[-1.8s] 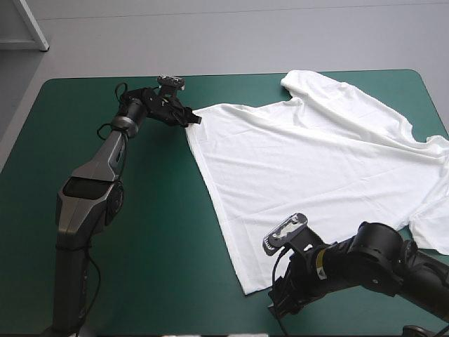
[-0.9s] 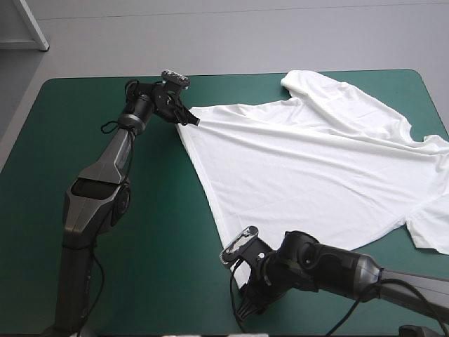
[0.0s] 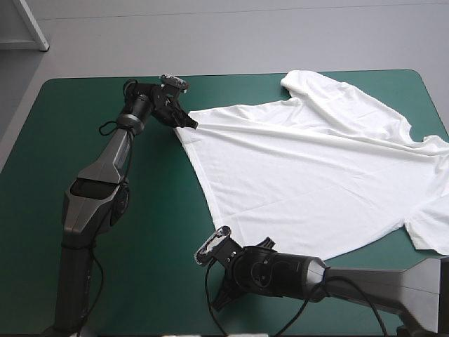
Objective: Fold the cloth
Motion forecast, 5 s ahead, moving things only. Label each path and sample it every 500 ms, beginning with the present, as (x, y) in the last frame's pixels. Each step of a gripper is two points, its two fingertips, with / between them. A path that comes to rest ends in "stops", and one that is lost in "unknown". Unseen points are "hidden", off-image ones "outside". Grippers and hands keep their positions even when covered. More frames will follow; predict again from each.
white t-shirt: (313, 171) (314, 155) (272, 118) (233, 107) (198, 119) (212, 140) (218, 108) (221, 64) (223, 56) (234, 119) (233, 169)
left gripper: (180, 126)/(178, 128) (172, 88)/(171, 90) (122, 39)/(120, 42) (73, 18)/(72, 21) outside outside outside outside outside (144, 139)/(142, 141) (115, 225)/(113, 228)
right gripper: (236, 279)/(239, 282) (245, 200)/(248, 203) (299, 97)/(301, 101) (390, 27)/(392, 31) outside outside outside outside outside (317, 134)/(319, 137) (346, 244)/(347, 247)

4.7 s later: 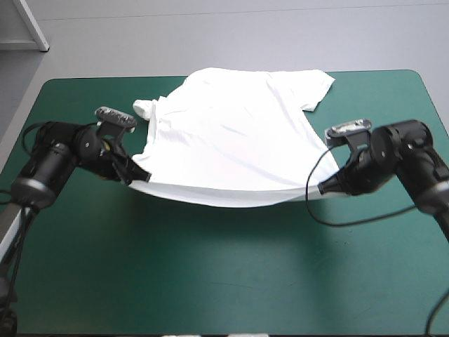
white t-shirt: (235, 140) (232, 189) (231, 201) (231, 205) (231, 205) (231, 205) (231, 205) (231, 205) (231, 204) (231, 194) (231, 184)
left gripper: (132, 180)/(130, 182) (103, 257)/(101, 261) (113, 265)/(104, 283) (124, 241)/(115, 262) (137, 197)/(130, 215) (150, 152)/(146, 169) (148, 149)/(145, 161) (144, 152)/(142, 159) (141, 153)/(139, 156) (138, 138)/(136, 141) (135, 122)/(134, 125)
right gripper: (337, 189)/(338, 192) (352, 282)/(353, 285) (347, 283)/(353, 303) (345, 278)/(352, 304) (346, 270)/(352, 297) (346, 262)/(351, 289) (338, 227)/(342, 250) (330, 187)/(333, 206) (322, 150)/(324, 165) (323, 133)/(325, 143) (325, 116)/(326, 121)

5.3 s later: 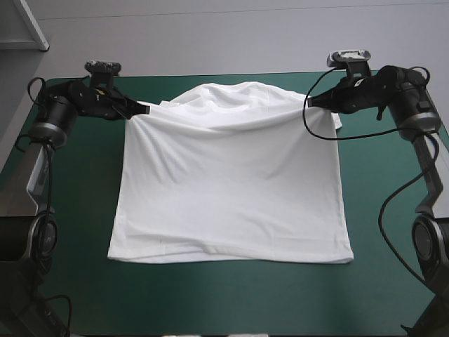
white t-shirt: (232, 178) (226, 136) (221, 94) (224, 69) (227, 86) (230, 125) (232, 156) (235, 190) (235, 194) stops
left gripper: (133, 112)/(132, 115) (120, 66)/(119, 69) (110, 25)/(108, 28) (117, 29)/(116, 32) (123, 65)/(122, 68) (128, 119)/(127, 122) (123, 189)/(122, 192) (120, 229)/(118, 233) (138, 217)/(130, 230) (132, 159)/(121, 173) (117, 159)/(108, 178)
right gripper: (326, 105)/(327, 107) (326, 59)/(327, 62) (324, 17)/(326, 20) (328, 30)/(329, 32) (324, 73)/(325, 76) (318, 132)/(319, 135) (333, 191)/(334, 194) (346, 238)/(348, 243) (328, 210)/(336, 229) (338, 169)/(345, 191) (344, 173)/(351, 197)

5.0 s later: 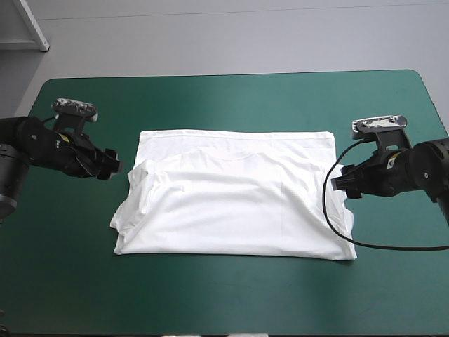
left gripper: (116, 159)/(107, 178) (137, 211)/(128, 223) (131, 216)/(126, 223) (124, 217)/(122, 220) (117, 206)/(115, 211) (133, 213)/(126, 228) (130, 218)/(126, 226) (127, 220)/(126, 223) (125, 215)/(123, 218) (122, 209)/(121, 212) (137, 208)/(136, 211)

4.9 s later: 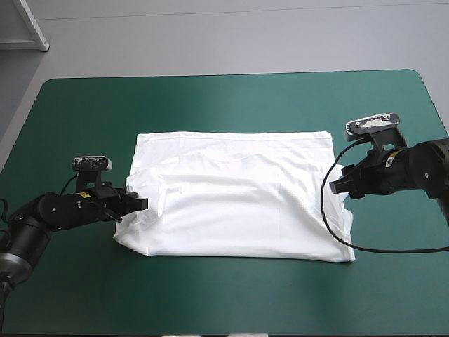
left gripper: (135, 204)/(134, 207) (143, 217)/(142, 220) (165, 224)/(162, 227) (161, 200)/(156, 211) (158, 177)/(149, 194) (157, 169)/(147, 188) stops
right gripper: (344, 173)/(354, 197) (344, 173)/(354, 197) (345, 173)/(354, 198) (345, 172)/(352, 194) (346, 172)/(350, 190) (344, 171)/(347, 185) (346, 175)/(348, 183) (351, 173)/(352, 176) (353, 161)/(355, 163) (296, 176)/(298, 179) (269, 187)/(272, 193)

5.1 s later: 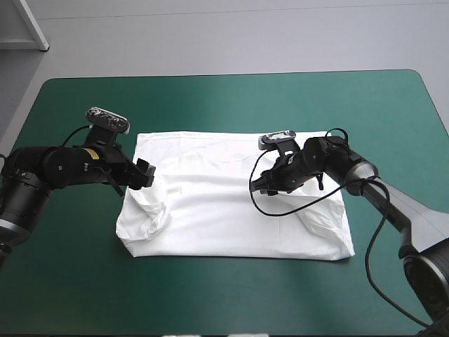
white t-shirt: (234, 196) (234, 196) (234, 196) (234, 196) (234, 196) (234, 196) (234, 196) (233, 183) (231, 172) (229, 164) (227, 159)
left gripper: (154, 168)/(144, 187) (137, 186)/(126, 206) (128, 210)/(117, 228) (138, 238)/(132, 247) (136, 244)/(133, 247) (136, 245)/(133, 248) (135, 247)/(133, 250) (138, 212)/(136, 215) (142, 180)/(140, 183) (146, 155)/(144, 158) (149, 135)/(147, 138)
right gripper: (266, 188)/(269, 194) (290, 208)/(296, 223) (315, 232)/(323, 255) (328, 251)/(337, 273) (322, 244)/(330, 263) (321, 243)/(326, 255) (328, 245)/(329, 248) (321, 210)/(322, 213) (313, 178)/(315, 181) (306, 153)/(307, 156) (300, 133)/(302, 136)

